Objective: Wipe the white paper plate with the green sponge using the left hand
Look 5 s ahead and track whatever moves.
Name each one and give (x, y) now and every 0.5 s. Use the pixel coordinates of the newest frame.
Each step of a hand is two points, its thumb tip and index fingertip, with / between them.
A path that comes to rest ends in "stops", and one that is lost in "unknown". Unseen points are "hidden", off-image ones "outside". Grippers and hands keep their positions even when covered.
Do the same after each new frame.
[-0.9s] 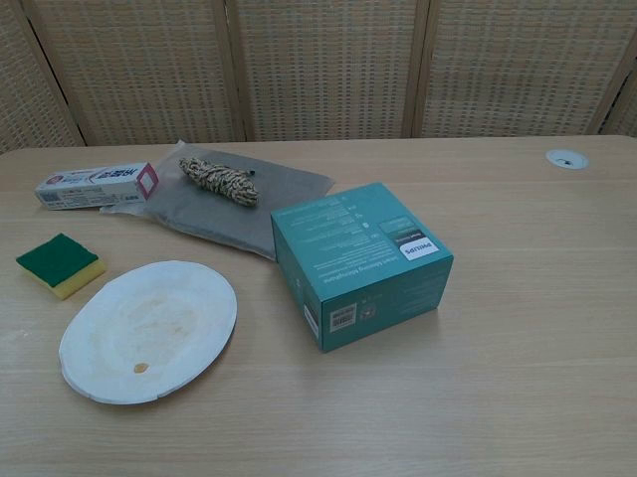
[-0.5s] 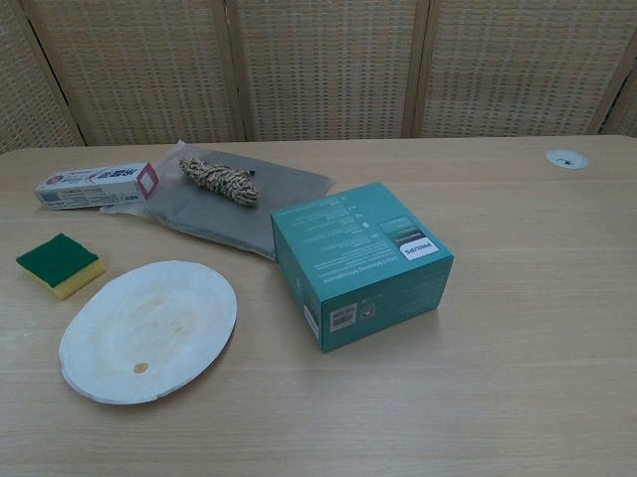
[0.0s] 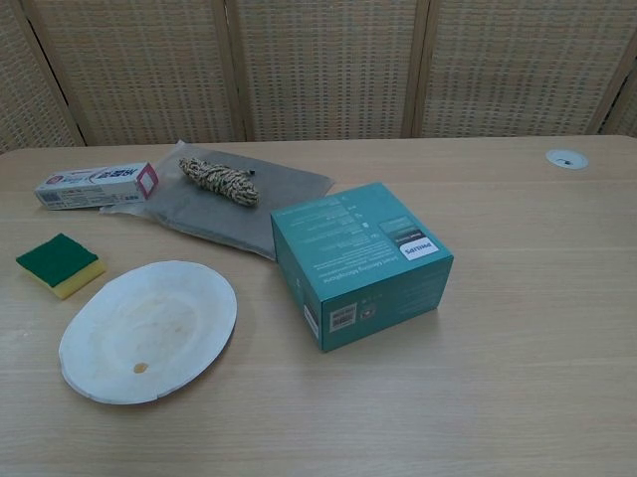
green and yellow sponge: (62, 265) (62, 265) (69, 258) (89, 256) (106, 292) (120, 343) (148, 352) (149, 353) (157, 300) (157, 340) (161, 300)
left robot hand: outside (20, 280)/(86, 211) (43, 276)/(91, 230) (68, 276)/(110, 234) (79, 312)/(130, 261) (93, 368)/(146, 309) (123, 376)/(171, 317) (127, 379)/(170, 319) (142, 327)/(176, 262) (144, 365)/(175, 304) (148, 328)/(178, 262)

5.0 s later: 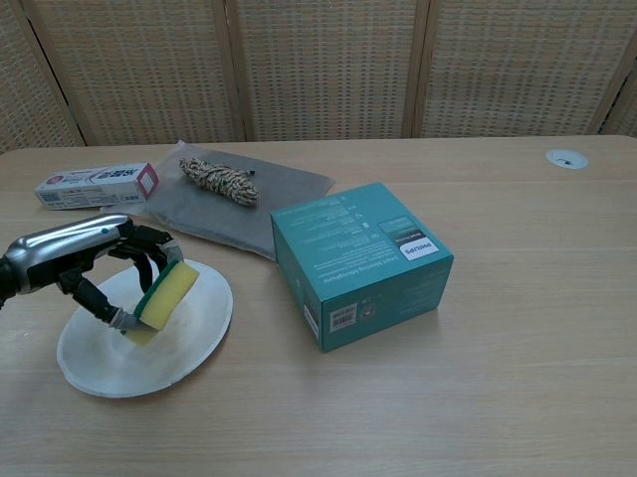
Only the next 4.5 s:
green and yellow sponge: (161, 300) (162, 327) (161, 319) (169, 312) (177, 332) (180, 340) (165, 295) (99, 225) (22, 241) (54, 252)
left robot hand: (148, 328)/(178, 262) (148, 353)/(180, 292) (148, 344)/(179, 286) (157, 336)/(186, 278) (163, 355)/(196, 298) (163, 364)/(198, 307) (148, 319)/(181, 261) (93, 247)/(118, 196) (8, 260)/(40, 223) (26, 253)/(72, 165)

